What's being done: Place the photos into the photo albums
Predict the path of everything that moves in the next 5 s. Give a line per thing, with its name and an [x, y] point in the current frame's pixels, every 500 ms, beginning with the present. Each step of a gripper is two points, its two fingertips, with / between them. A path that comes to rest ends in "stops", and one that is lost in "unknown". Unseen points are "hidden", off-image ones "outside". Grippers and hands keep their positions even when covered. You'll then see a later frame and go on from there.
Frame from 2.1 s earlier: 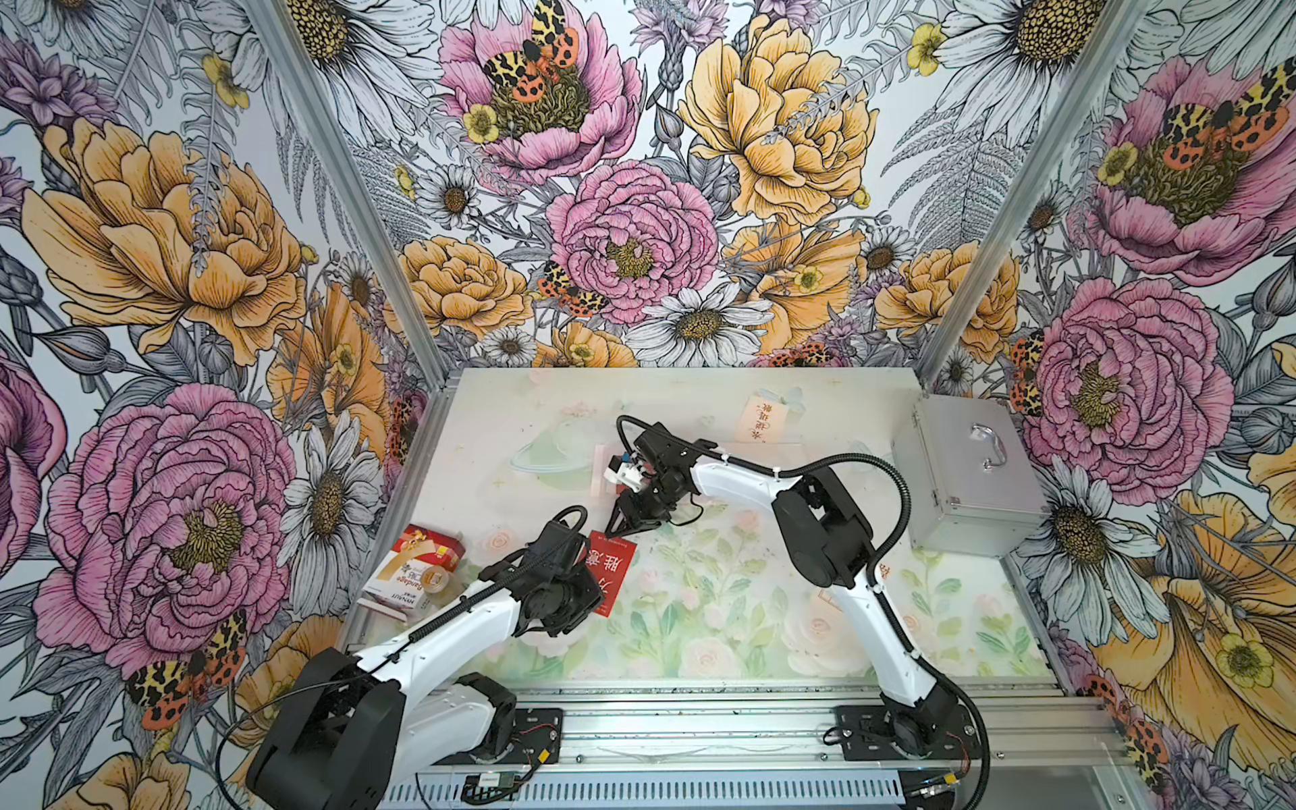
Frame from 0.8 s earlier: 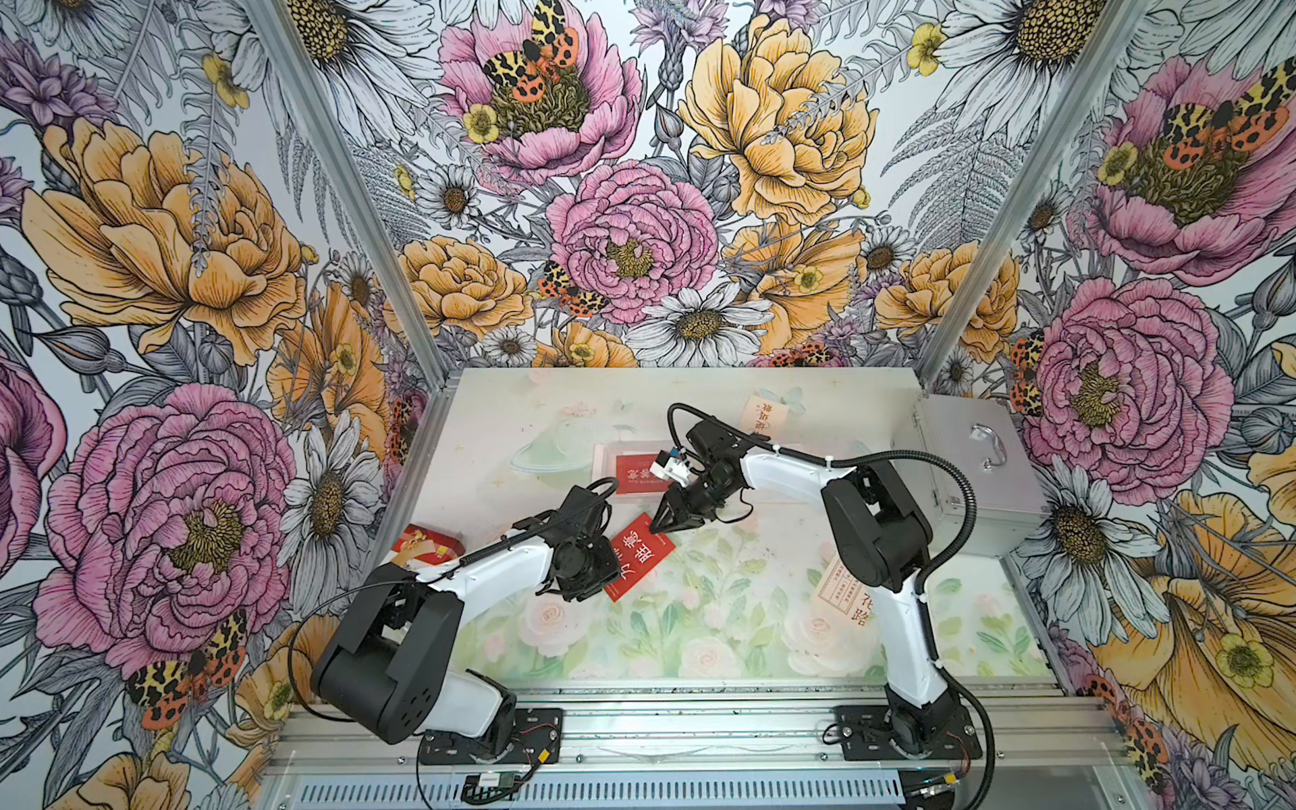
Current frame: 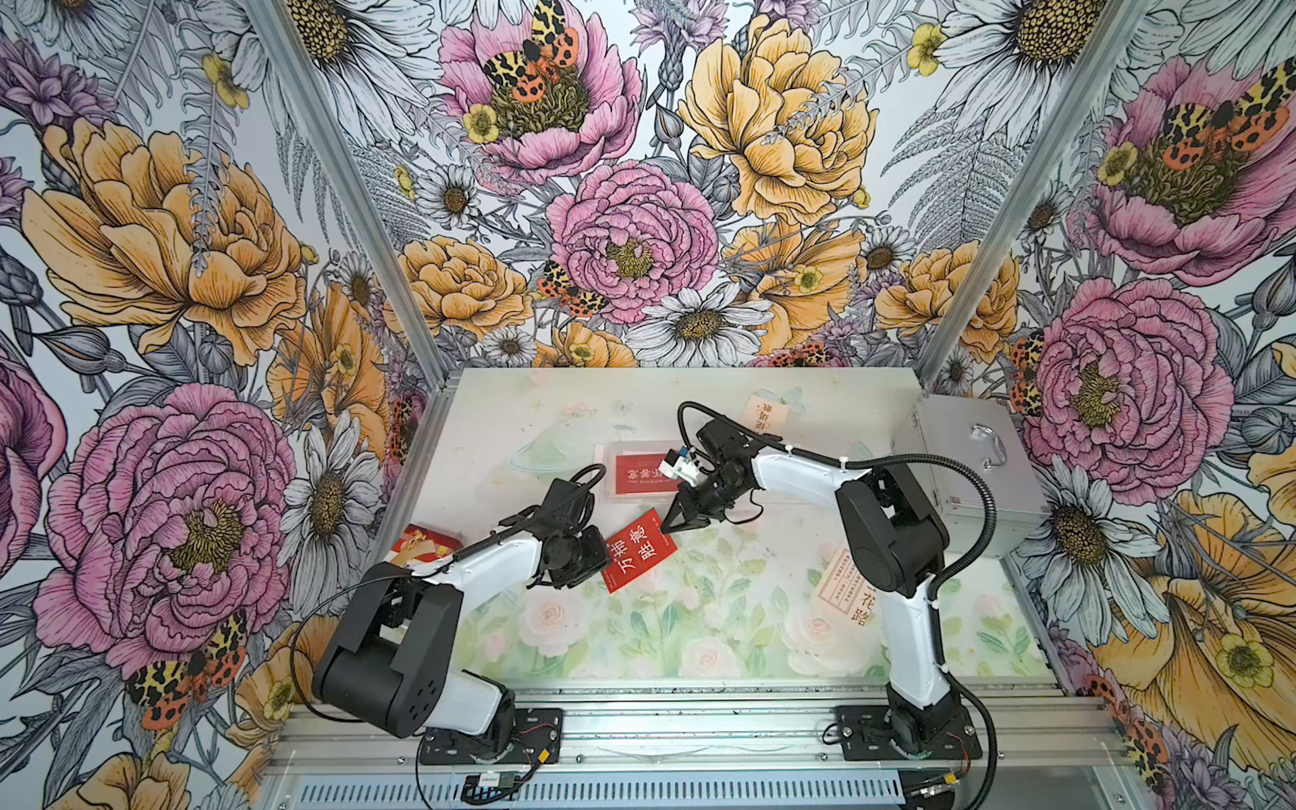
red card with white characters: [634, 551] [640, 543] [645, 517] [649, 491] [665, 458] [681, 437] [691, 434] [695, 435] [696, 434] [697, 435] [669, 432]
robot's left gripper: [592, 571]/[608, 561] [570, 555]/[586, 544] [549, 500]/[563, 490] [557, 464]/[569, 455] [575, 435]/[584, 428] [615, 423]/[622, 416] [644, 426]/[650, 420] [657, 432]/[662, 426] [667, 436]/[670, 432] [665, 433]/[666, 433] [647, 432]/[647, 432]
robot's right gripper: [663, 531]/[663, 531] [668, 523]/[668, 523] [671, 505]/[672, 505] [677, 481]/[678, 481] [699, 440]/[699, 441] [719, 429]/[720, 429] [729, 427]/[729, 428] [732, 431]/[732, 431] stops

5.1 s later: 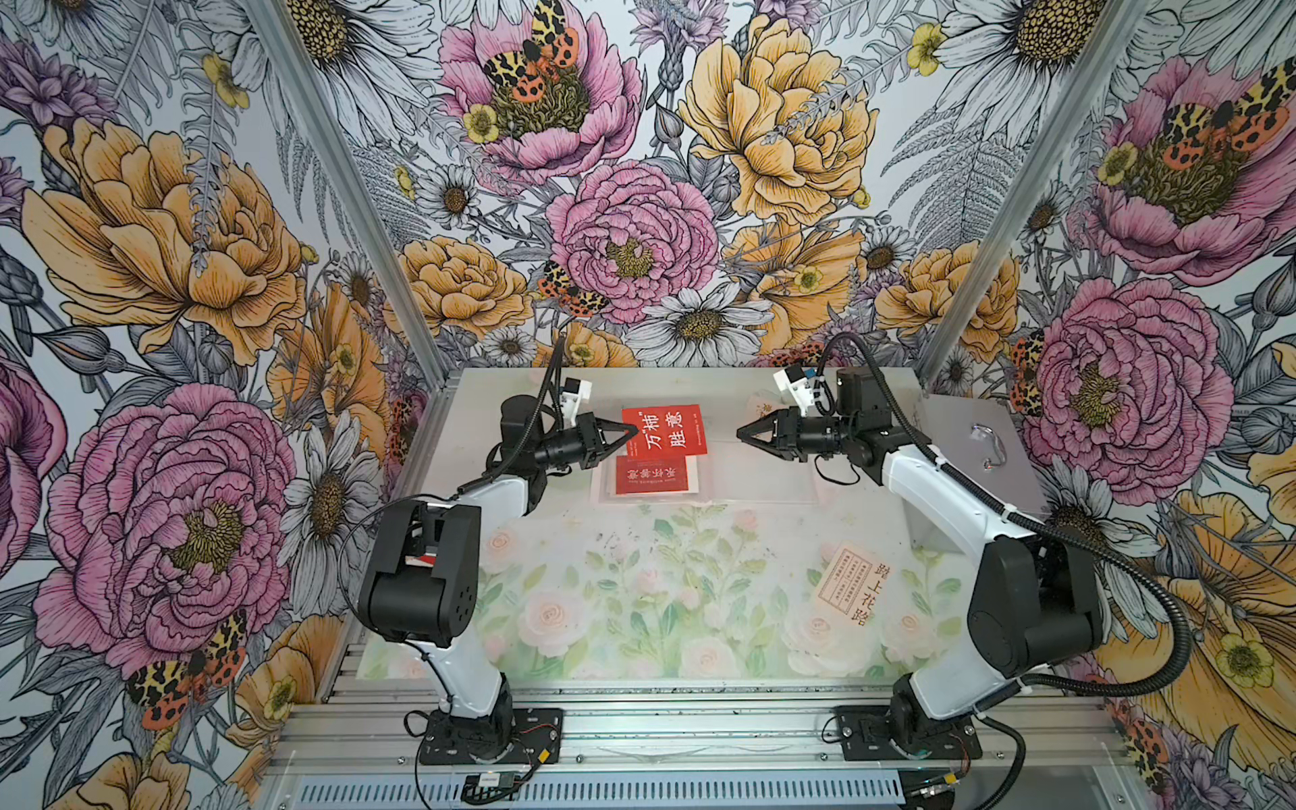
red card with white characters: [664, 431] [646, 426] [657, 428] [667, 435] [673, 445] [674, 446] [676, 447] [677, 448] [679, 451] [682, 453] [684, 460]
robot's left gripper: [637, 430]/[637, 430] [619, 426]/[619, 426] [634, 426]/[634, 426] [645, 429]/[645, 429] [654, 443]/[654, 443] [656, 439]/[656, 439] [658, 444]/[658, 444] [659, 445]/[659, 445] [661, 447]/[661, 447] stops
robot's right gripper: [737, 433]/[742, 437] [744, 447]/[750, 452] [756, 457]/[763, 462] [766, 474]/[775, 479] stops

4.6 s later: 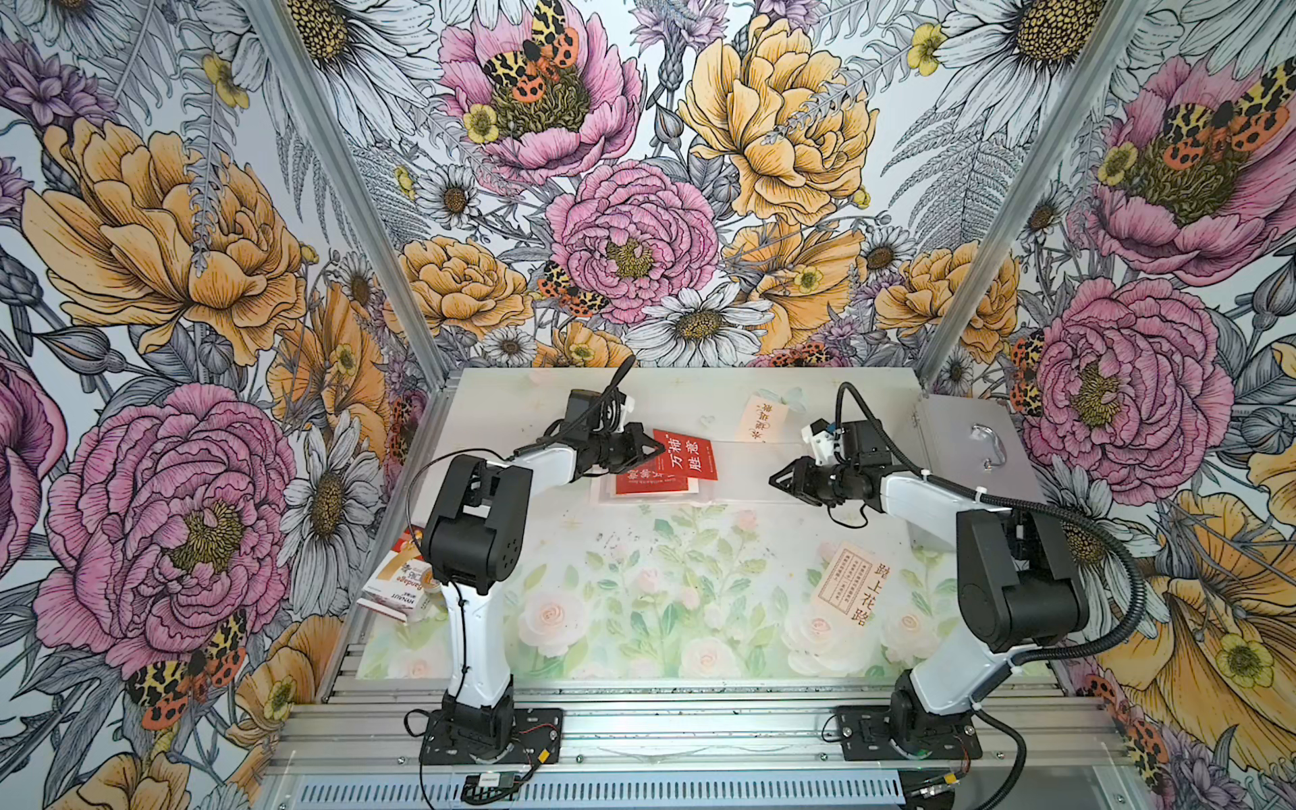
red card with white characters: [682, 454] [684, 462] [686, 468] [687, 476] [691, 475] [697, 470] [707, 472] [716, 472] [724, 473] [730, 472] [736, 473]
robot's left gripper: [664, 449]/[664, 449] [663, 459]/[663, 459] [663, 465]/[663, 465] [663, 474]/[663, 474] [665, 474]/[665, 474] [673, 465]/[673, 465] [683, 468]/[683, 468] [693, 466]/[693, 466] [699, 466]/[699, 466] [703, 468]/[708, 466] [706, 470]/[716, 466]

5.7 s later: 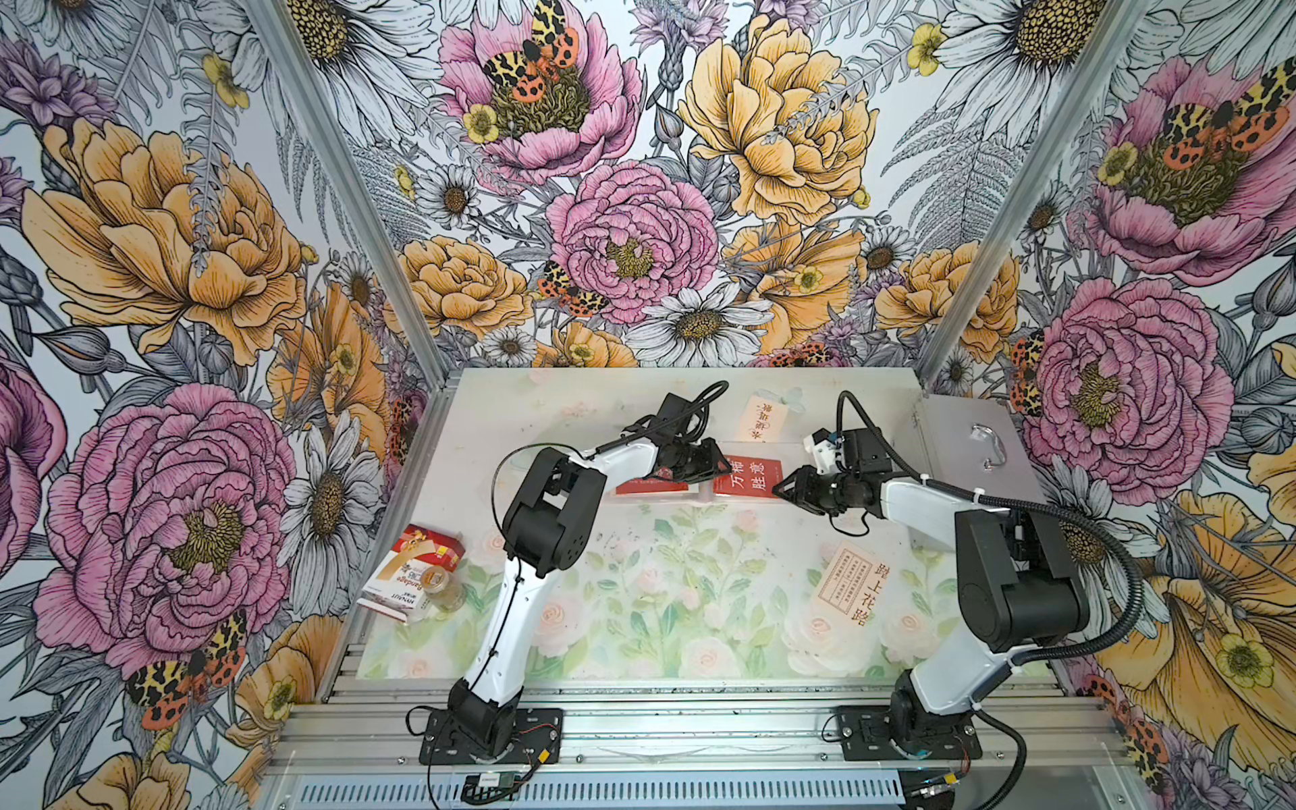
robot's right gripper: [775, 490]/[784, 495] [775, 491]/[784, 495] [775, 491]/[784, 496] [778, 491]/[788, 496] [786, 491]/[797, 496] [790, 470]/[801, 475] [789, 466]/[801, 472] [787, 468]/[799, 473] [778, 468]/[790, 473] [776, 464]/[788, 469] [772, 448]/[784, 453]

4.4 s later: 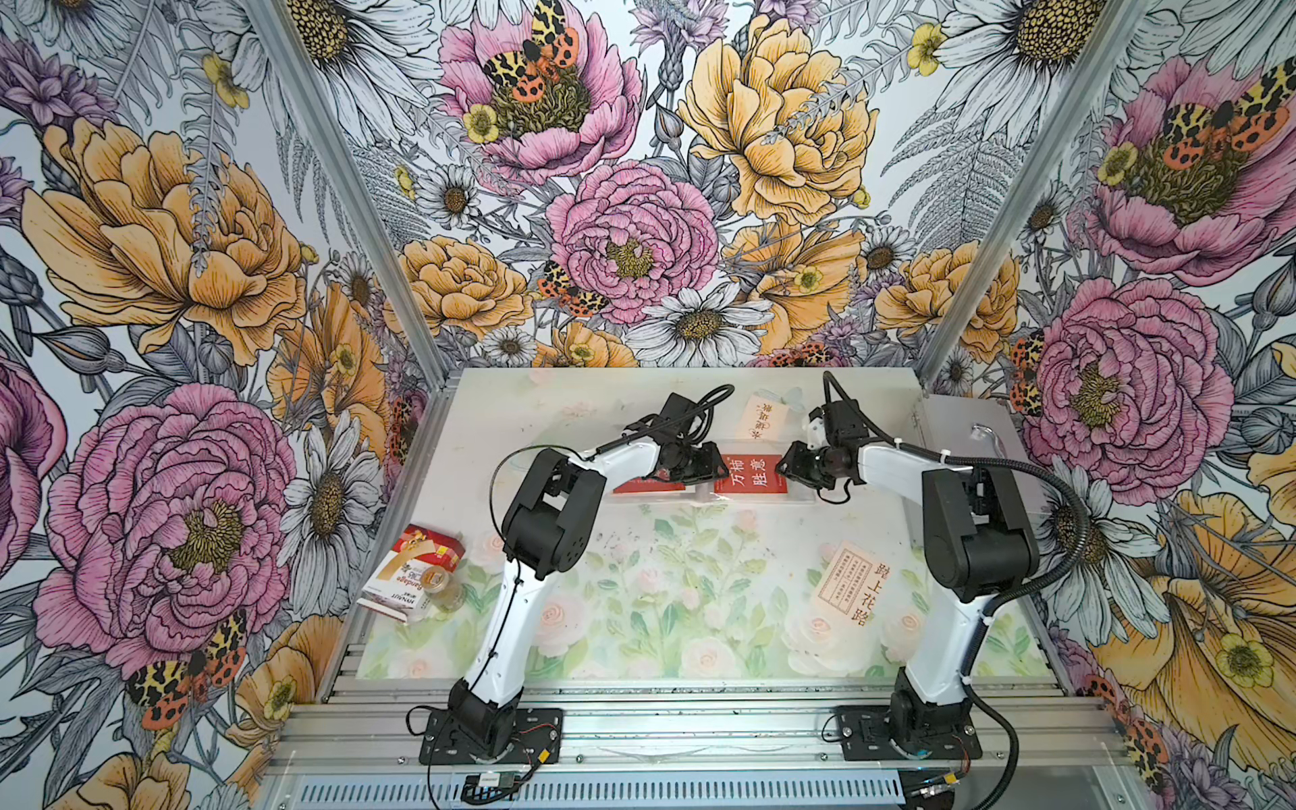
red card with white characters: [751, 474] [749, 468] [746, 463] [743, 461] [739, 457] [733, 451] [730, 453] [718, 458] [703, 458] [682, 466] [674, 476]
robot's left gripper: [717, 477]/[729, 474] [718, 477]/[731, 475] [720, 477]/[732, 475] [720, 477]/[733, 474] [696, 451]/[710, 449] [664, 468]/[678, 464] [655, 467]/[669, 464] [631, 475]/[644, 470] [627, 478]/[640, 473] [611, 467]/[624, 461] [608, 467]/[620, 461]
robot's right gripper: [776, 468]/[788, 473] [774, 451]/[785, 456] [759, 445]/[770, 451] [762, 448]/[763, 449] [761, 443]/[762, 443] [753, 436]/[753, 436] [744, 431]/[745, 432] [719, 432]/[720, 432] [678, 432]/[691, 431] [652, 439]/[671, 438] [642, 431]/[661, 431]

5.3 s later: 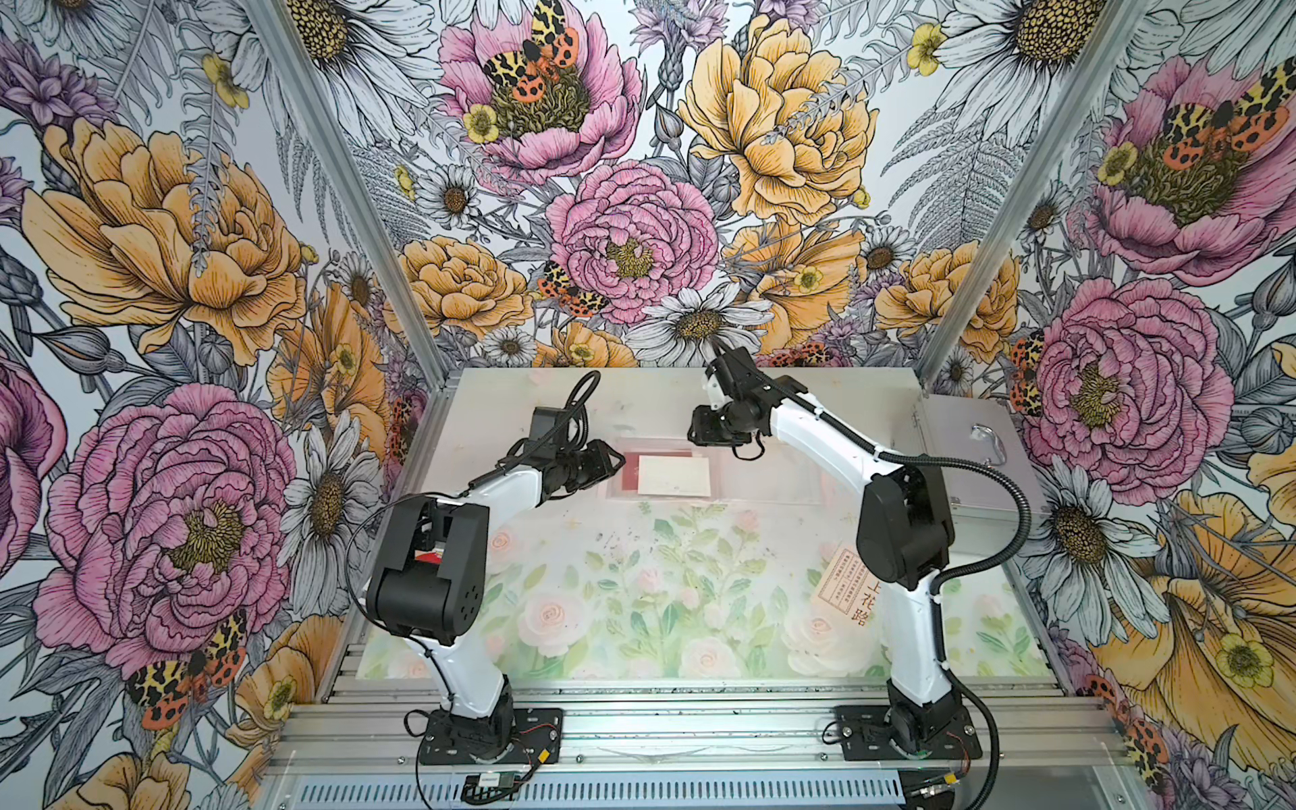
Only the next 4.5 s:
pale pink card with red characters: [853, 585] [853, 585] [853, 585] [853, 585] [853, 585] [844, 579] [820, 553] stops
robot's left gripper: [613, 467]/[625, 461] [674, 485]/[686, 481] [732, 514]/[743, 514] [733, 511]/[745, 511] [729, 506]/[740, 506] [728, 505]/[739, 505] [727, 505]/[739, 504] [726, 505]/[738, 504] [737, 516]/[748, 515] [754, 546]/[766, 546]
robot's right gripper: [690, 436]/[710, 436] [764, 501]/[784, 505] [799, 556]/[820, 566] [843, 575]/[862, 595] [857, 584]/[876, 606] [844, 580]/[863, 601] [802, 555]/[820, 573] [792, 530]/[810, 547] [828, 518]/[848, 533] [834, 522]/[856, 535]

